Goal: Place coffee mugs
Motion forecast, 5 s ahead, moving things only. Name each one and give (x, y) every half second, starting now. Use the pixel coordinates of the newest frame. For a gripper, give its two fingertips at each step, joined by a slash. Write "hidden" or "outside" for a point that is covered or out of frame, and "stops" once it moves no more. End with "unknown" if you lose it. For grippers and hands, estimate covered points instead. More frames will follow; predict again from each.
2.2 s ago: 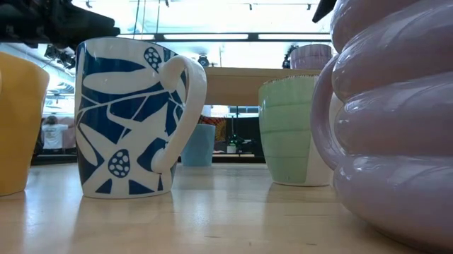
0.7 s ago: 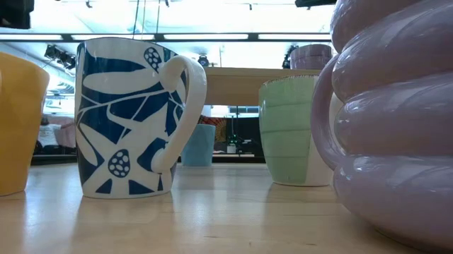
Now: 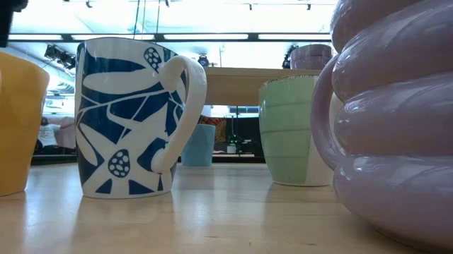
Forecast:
teal patterned mug: hidden hidden hidden hidden hidden hidden hidden (96, 6) (166, 15) (225, 24) (234, 36)
robot's left gripper: outside (13, 59)/(26, 54) outside outside outside outside (26, 21)/(21, 18) outside outside (221, 20)/(220, 19) (233, 29)/(231, 28)

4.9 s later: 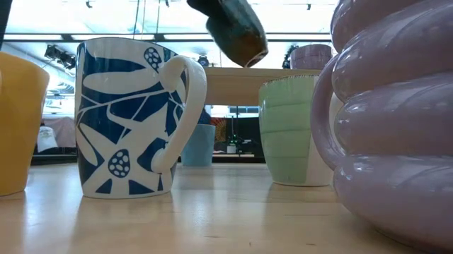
teal patterned mug: (236, 32) (226, 48) (219, 49) (223, 49) (227, 48) stops
robot's left gripper: (233, 23)/(231, 22) (220, 46)/(218, 44) (214, 49)/(211, 47) (214, 48)/(211, 47) (225, 43)/(218, 38) (232, 22)/(224, 16) outside outside (156, 21)/(151, 12) (139, 43)/(133, 35) (138, 62)/(133, 56)
robot's right gripper: outside outside outside outside outside outside outside outside outside outside outside/(242, 2)

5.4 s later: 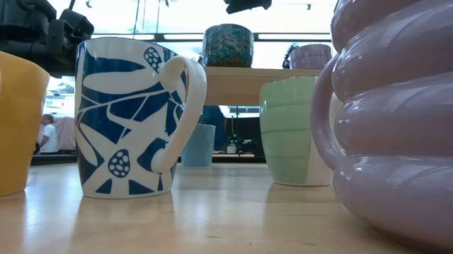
teal patterned mug: (229, 48) (229, 48) (229, 48) (229, 48) (229, 48) (229, 48) (232, 50) (238, 52) (245, 53) (255, 56) (265, 58)
robot's right gripper: outside/(227, 6) (215, 11)/(216, 18) (215, 2)/(217, 11) (222, 5)/(223, 15) (220, 4)/(221, 15) (226, 33)/(227, 40) (233, 42)/(233, 46) (234, 43)/(234, 46) (242, 46)/(241, 47) (257, 50)/(257, 52) (264, 50)/(264, 52)

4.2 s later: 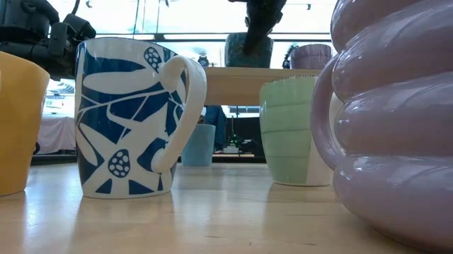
teal patterned mug: (248, 54) (259, 57) (266, 57) stops
robot's left gripper: (138, 73)/(133, 66) (138, 73)/(133, 66) (138, 73)/(133, 66) (138, 73)/(133, 66) (138, 73)/(133, 66) (138, 73)/(133, 66) (138, 74)/(133, 67) (137, 79)/(133, 72) (138, 65)/(134, 56) (133, 61)/(124, 51) (109, 43)/(90, 30)
robot's right gripper: (247, 47)/(246, 49) (259, 51)/(259, 53) (266, 50)/(265, 52) (269, 44)/(268, 47) (268, 42)/(266, 46) (268, 41)/(265, 48) (262, 23)/(260, 36) (258, 4)/(257, 14) outside outside/(256, 2) outside

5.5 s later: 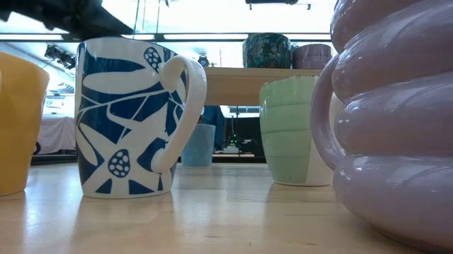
robot's left gripper: (136, 45)/(135, 34) (166, 67)/(170, 60) (183, 78)/(189, 71) (187, 93)/(193, 87) (180, 111)/(187, 106) (180, 116)/(187, 110) (177, 116)/(184, 110) (181, 105)/(190, 97) (182, 105)/(190, 96) (178, 108)/(186, 102) (184, 108)/(194, 102)
robot's right gripper: outside outside outside outside/(263, 4) (269, 3)/(266, 12) (267, 1)/(265, 10) (274, 11)/(270, 18) (282, 20)/(277, 24) (301, 11)/(294, 17) outside outside

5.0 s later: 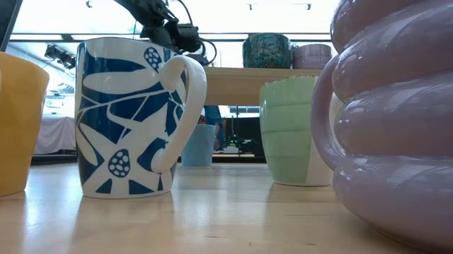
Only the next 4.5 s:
light blue mug: (197, 145) (197, 145) (197, 145) (197, 145) (198, 144) (201, 141) (203, 138) (205, 117) (208, 92) (210, 68)
robot's left gripper: (184, 108)/(194, 102) (182, 131)/(191, 126) (183, 129)/(193, 124) (183, 130)/(190, 127) (182, 135)/(188, 132) (186, 134)/(188, 134) (190, 131)/(191, 131) (203, 109)/(204, 109) (208, 89)/(209, 89) (203, 65)/(204, 65)

